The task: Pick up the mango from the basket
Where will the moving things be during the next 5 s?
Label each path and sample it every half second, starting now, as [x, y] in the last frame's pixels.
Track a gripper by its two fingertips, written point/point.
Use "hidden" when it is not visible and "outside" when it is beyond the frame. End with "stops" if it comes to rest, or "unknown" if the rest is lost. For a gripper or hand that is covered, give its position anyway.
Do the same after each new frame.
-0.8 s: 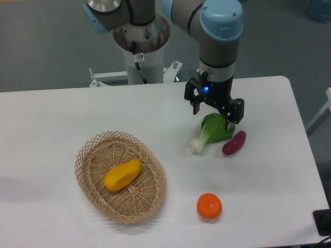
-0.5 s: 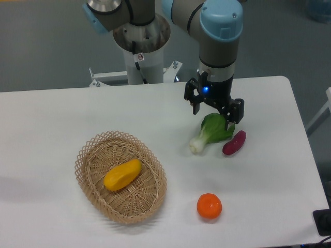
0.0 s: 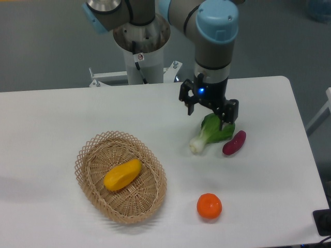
yellow mango: [123, 175] [123, 175] [123, 175] [123, 175] [123, 175] [122, 175] [122, 176] [126, 175] [160, 164] [205, 150] [236, 142]
gripper: [222, 126]/[193, 113] [193, 142]/[164, 131] [151, 168]/[123, 158] [136, 180]/[111, 167] [130, 180]/[108, 167] [131, 181]/[109, 169] [128, 181]/[115, 173] [127, 180]/[116, 174] [167, 167]/[154, 161] [215, 148]/[202, 141] [252, 145]/[239, 137]

